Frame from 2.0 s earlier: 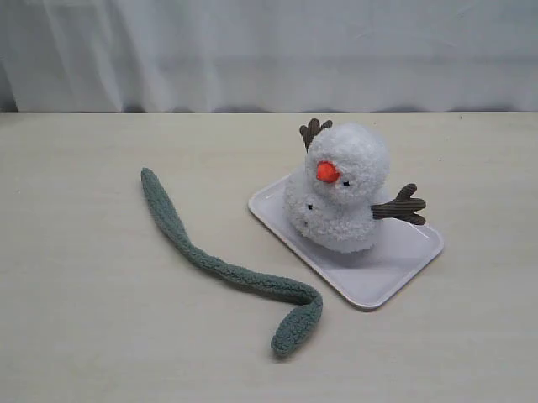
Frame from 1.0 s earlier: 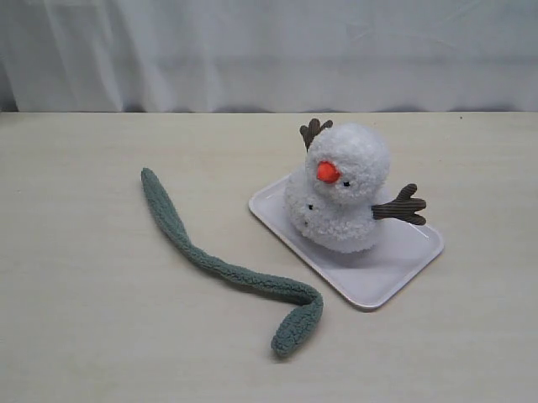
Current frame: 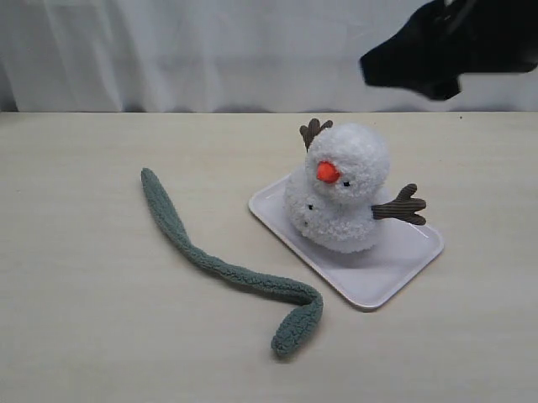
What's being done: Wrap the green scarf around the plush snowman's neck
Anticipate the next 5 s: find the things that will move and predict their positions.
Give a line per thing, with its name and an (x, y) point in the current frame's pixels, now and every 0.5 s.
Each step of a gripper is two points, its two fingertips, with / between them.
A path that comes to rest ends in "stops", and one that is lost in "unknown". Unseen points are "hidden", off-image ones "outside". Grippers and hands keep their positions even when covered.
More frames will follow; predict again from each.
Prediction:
green scarf: (230, 271) (230, 271) (230, 271) (236, 263) (242, 254) (249, 244) (273, 222) (301, 197) (330, 172) (344, 184) (358, 196)
robot's right gripper: (359, 75)/(418, 45) (210, 187)/(262, 145) (171, 257)/(212, 216) (178, 276)/(212, 237) (196, 261)/(204, 252) (196, 226)/(198, 223) (229, 157)/(232, 154) (309, 82)/(312, 79) (354, 107)/(356, 103) (389, 128)/(390, 124) (383, 144)/(396, 115)

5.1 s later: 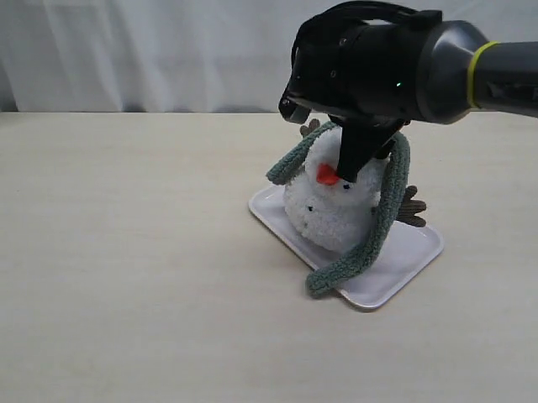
green scarf: (361, 198) (353, 191) (355, 191) (355, 191) (355, 191) (355, 191) (360, 184) stops
robot's right gripper: (382, 142)/(401, 105) (357, 137)/(393, 103) (350, 108)/(391, 94) (343, 136)/(376, 122) (352, 148)/(381, 135) (369, 132)/(372, 130) (393, 106)/(397, 105) (376, 139)/(379, 137) (385, 129)/(410, 115) (371, 234)/(411, 227) (350, 245)/(384, 241)

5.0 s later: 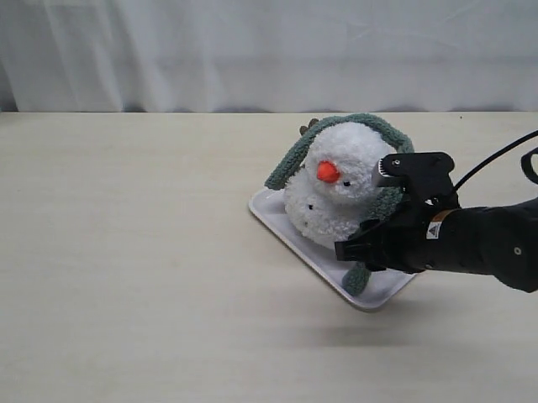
green scarf: (361, 183) (353, 177) (351, 179) (351, 185) (351, 185) (352, 185) (353, 186) (343, 191) (323, 194) (310, 182) (311, 172)
white plush snowman: (341, 189) (341, 188) (342, 186) (342, 187) (342, 187) (342, 187) (342, 186) (333, 190) (319, 191) (314, 182) (316, 175)
white tray: (346, 238) (346, 238) (346, 238) (346, 238) (346, 238) (346, 238) (346, 238) (341, 233) (326, 222) (313, 213) (313, 212)
robot's right gripper: (350, 245)/(384, 241) (364, 212)/(367, 211) (360, 221)/(364, 220) (357, 232)/(392, 221) (326, 210)/(367, 185) (317, 163)/(382, 130) (318, 165)/(376, 135) (318, 182)/(337, 164) (325, 195)/(322, 170) (325, 180)/(322, 153) (317, 136)/(344, 93)

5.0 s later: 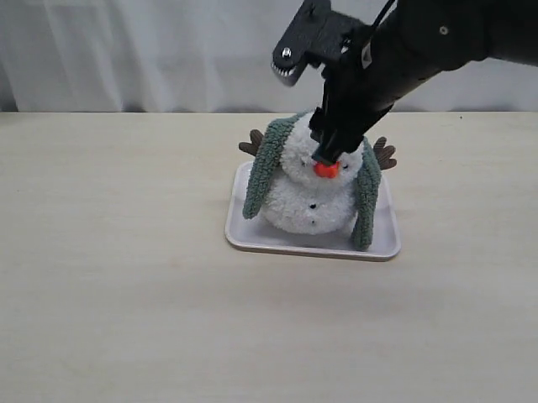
green scarf: (311, 172) (311, 172) (311, 172) (317, 174) (319, 183) (319, 186) (319, 186) (319, 186) (319, 186) (322, 186) (335, 193)
robot's right gripper: (317, 142)/(341, 97) (277, 93)/(280, 92) (246, 114)/(249, 114) (284, 137)/(287, 136) (280, 156)/(283, 155) (259, 132)/(267, 130) (248, 237)/(283, 225) (247, 241)/(283, 233) (244, 240)/(278, 233) (263, 228)/(267, 227) (327, 250)/(330, 249)

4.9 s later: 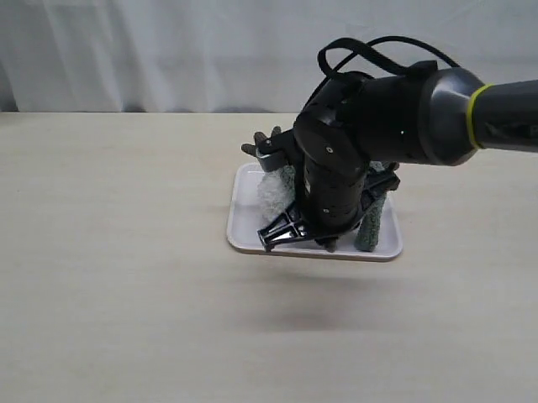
green scarf: (335, 191) (338, 200) (334, 199) (328, 198) (327, 198) (326, 198) (326, 198) (326, 198) (323, 201) (317, 205) (321, 206)
robot's right gripper: (323, 240)/(326, 239) (332, 266)/(335, 264) (323, 274)/(339, 266) (345, 284)/(384, 264) (363, 255)/(406, 240) (362, 240)/(399, 224) (355, 231)/(389, 213) (367, 231)/(369, 229) (328, 236)/(331, 235) (314, 253)/(329, 249) (284, 268)/(328, 257)

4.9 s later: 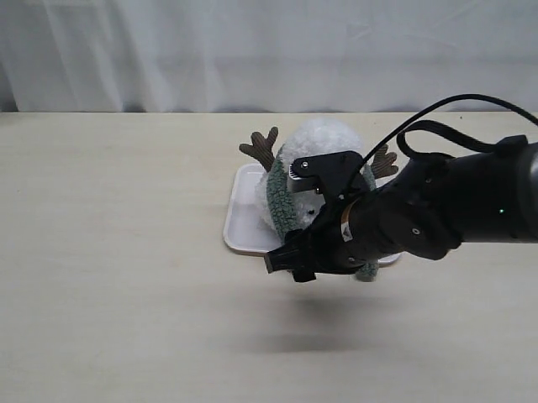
green scarf: (321, 206) (321, 206) (320, 208) (320, 207) (320, 207) (320, 207) (321, 207) (325, 207) (333, 207) (340, 221) (348, 229)
white plush snowman: (315, 181) (315, 181) (315, 181) (315, 181) (315, 181) (315, 181) (315, 180) (315, 180) (317, 182) (324, 192) (331, 197)
white tray: (313, 216) (313, 216) (313, 216) (313, 216) (313, 216) (313, 216) (313, 216) (313, 215) (313, 215) (317, 220) (321, 224)
robot's right gripper: (289, 263)/(333, 251) (272, 272)/(306, 263) (299, 272)/(302, 271) (290, 270)/(322, 260) (250, 267)/(289, 255) (254, 278)/(293, 265) (263, 265)/(302, 256) (278, 259)/(282, 258) (329, 257)/(332, 255) (329, 280)/(333, 279) (344, 293)/(347, 291)

